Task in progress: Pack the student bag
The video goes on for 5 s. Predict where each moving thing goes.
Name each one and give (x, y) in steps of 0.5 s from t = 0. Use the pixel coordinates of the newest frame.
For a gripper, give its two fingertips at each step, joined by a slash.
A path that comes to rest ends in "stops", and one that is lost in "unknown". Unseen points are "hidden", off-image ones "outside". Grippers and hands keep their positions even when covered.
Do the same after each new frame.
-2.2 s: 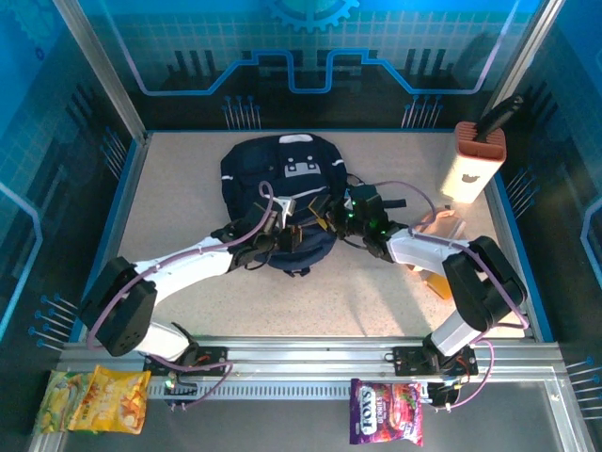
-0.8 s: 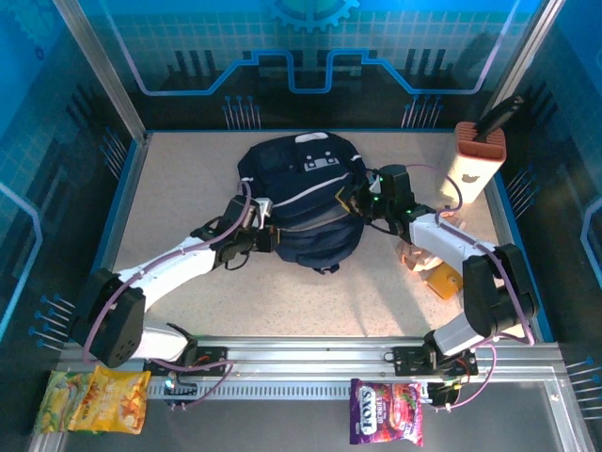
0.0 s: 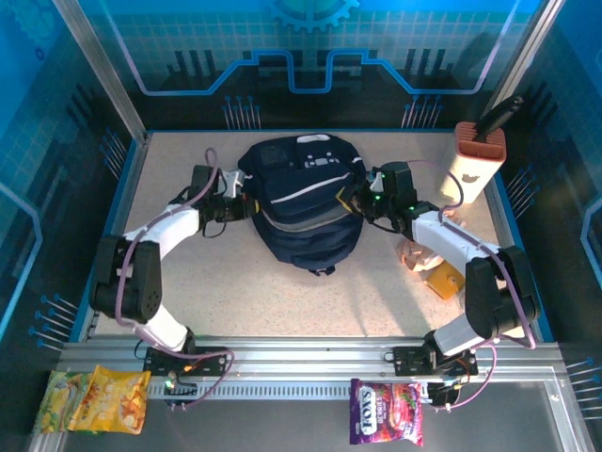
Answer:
navy blue backpack: (304, 201) (306, 201) (294, 197) (291, 196) stops
pink pencil case: (432, 239) (432, 239) (432, 239) (432, 239) (431, 239) (417, 241) (396, 244) (386, 244) (391, 240) (393, 238) (395, 237)
robot's left gripper: (255, 207)/(256, 207) (254, 192)/(257, 191) (219, 189)/(241, 181) (209, 194)/(237, 184) (218, 195)/(244, 187) (221, 196)/(246, 187) (224, 198)/(248, 189) stops
robot's right gripper: (340, 197)/(341, 198) (342, 196)/(343, 197) (317, 197)/(321, 201) (348, 207)/(371, 216) (393, 226)/(416, 236) (387, 237)/(408, 243) (350, 255)/(367, 252) (344, 253)/(365, 258) (365, 261)/(388, 271) (391, 260)/(406, 281) (399, 250)/(410, 272)

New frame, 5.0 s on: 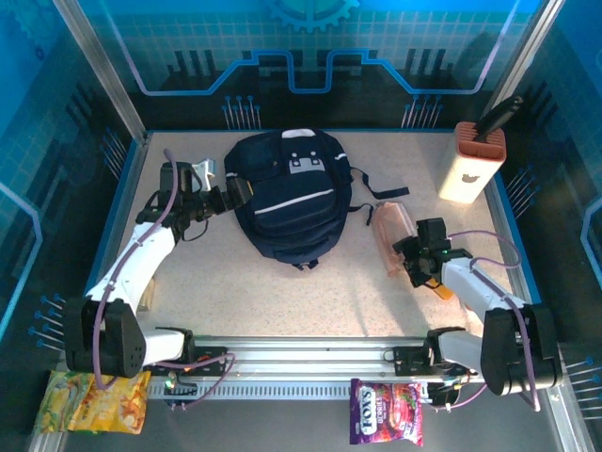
navy blue backpack: (289, 195) (289, 195) (289, 195) (289, 195) (288, 194) (289, 194) (290, 196) (297, 200) (300, 201) stops
pink pencil case: (395, 237) (395, 234) (398, 224) (400, 217) (397, 213) (394, 208) (358, 215) (332, 198) (309, 182) (303, 178) (303, 178)
robot's left gripper: (226, 201)/(249, 190) (242, 206)/(265, 199) (276, 208)/(301, 213) (298, 209)/(312, 222) (300, 209)/(306, 216) (306, 198)/(307, 199) (309, 175)/(309, 176) (317, 167)/(317, 167) (320, 163)/(321, 163) stops
robot's right gripper: (399, 250)/(410, 272) (402, 257)/(405, 262) (411, 240)/(412, 243) (413, 236)/(415, 238) (410, 231)/(411, 233) (409, 229)/(411, 232) (381, 232)/(383, 234) (349, 207)/(351, 209) (326, 187)/(327, 189) (309, 179)/(313, 187) (334, 208)/(345, 223)

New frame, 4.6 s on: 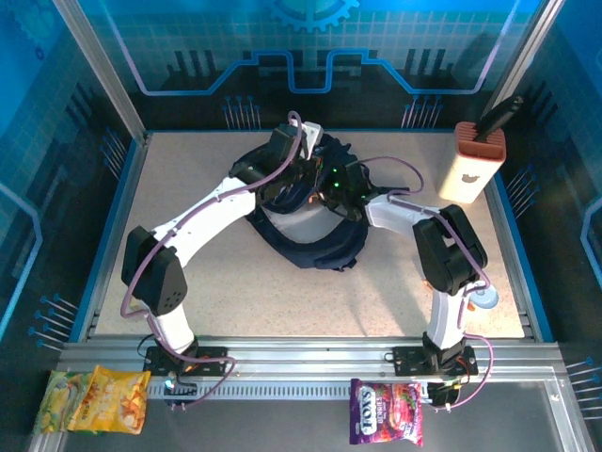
robot's left gripper: (316, 159)/(317, 160) (318, 161)/(318, 161) (291, 179)/(311, 179) (243, 202)/(254, 192) (253, 206)/(257, 200) (258, 204)/(262, 198) (261, 200)/(261, 199) (258, 201)/(258, 201) (266, 211)/(266, 211) stops
robot's right gripper: (310, 179)/(314, 188) (338, 211)/(350, 226) (379, 214)/(396, 230) (362, 219)/(380, 234) (354, 218)/(371, 231) (340, 216)/(355, 227) (328, 207)/(343, 216) (329, 191)/(345, 199) (339, 191)/(359, 197) (302, 214)/(322, 214) (271, 235)/(286, 237)

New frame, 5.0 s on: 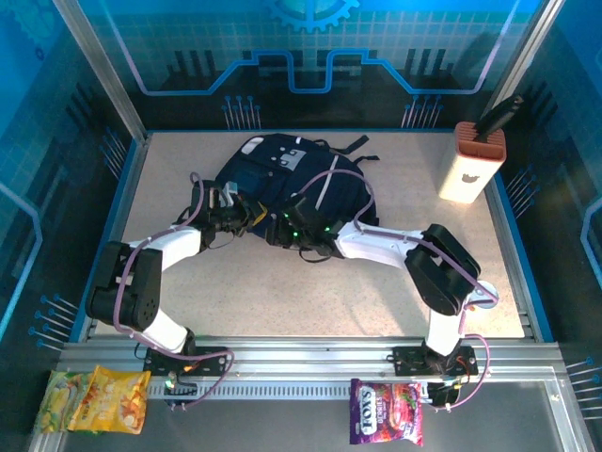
robot's right gripper: (272, 235)/(286, 238) (268, 225)/(278, 226) (277, 225)/(278, 225) (294, 231)/(294, 231) (288, 231)/(293, 231) (288, 230)/(293, 230) (309, 234)/(309, 234) (340, 227)/(340, 227) (332, 231)/(338, 229) (325, 230)/(333, 227) (332, 228)/(332, 228)

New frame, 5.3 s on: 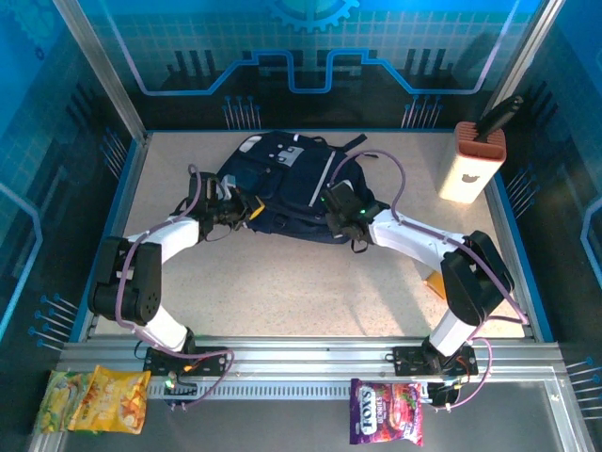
navy blue backpack: (296, 186) (306, 186) (311, 192) (310, 196) (308, 198) (308, 198) (308, 198) (308, 198) (308, 198) (304, 198) (292, 196)
robot's left gripper: (262, 205)/(262, 205) (266, 199)/(266, 199) (252, 195)/(260, 185) (269, 231)/(276, 219) (282, 232)/(285, 224) (285, 229)/(285, 229) (285, 229)/(285, 229) (285, 229)/(285, 229) (284, 229)/(285, 229) (277, 226)/(277, 225) (243, 221)/(248, 211)
robot's right gripper: (346, 218)/(346, 218) (351, 222)/(351, 222) (333, 241)/(333, 241) (303, 239)/(303, 239) (298, 239)/(298, 238) (301, 240)/(301, 240) (295, 243)/(306, 241) (295, 247)/(303, 246) (307, 243)/(307, 243) (351, 230)/(352, 230) (331, 220)/(332, 220)

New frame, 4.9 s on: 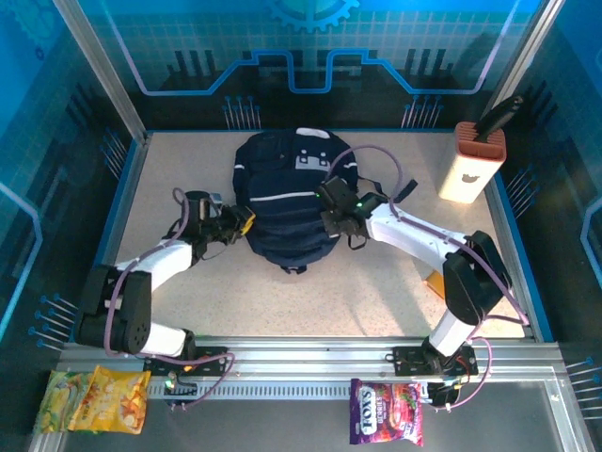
navy blue backpack: (294, 197) (277, 189) (275, 189) (275, 188) (276, 190) (275, 194) (278, 198) (283, 201) (286, 200) (291, 198) (291, 198)
robot's left gripper: (251, 220)/(254, 215) (234, 225)/(241, 210) (256, 228)/(260, 218) (260, 221)/(261, 219) (259, 222)/(260, 221) (258, 228)/(259, 227) (265, 235)/(265, 234) (271, 239)/(272, 238) (272, 240)/(274, 238) (276, 236)/(278, 233) (276, 236)/(278, 233)
robot's right gripper: (339, 220)/(340, 220) (285, 223)/(285, 223) (277, 226)/(277, 226) (282, 229)/(282, 229) (306, 214)/(307, 214) (320, 207)/(320, 207) (311, 203)/(330, 202) (293, 208)/(313, 209) (289, 218)/(308, 217) (296, 234)/(315, 228) (307, 233)/(318, 228)

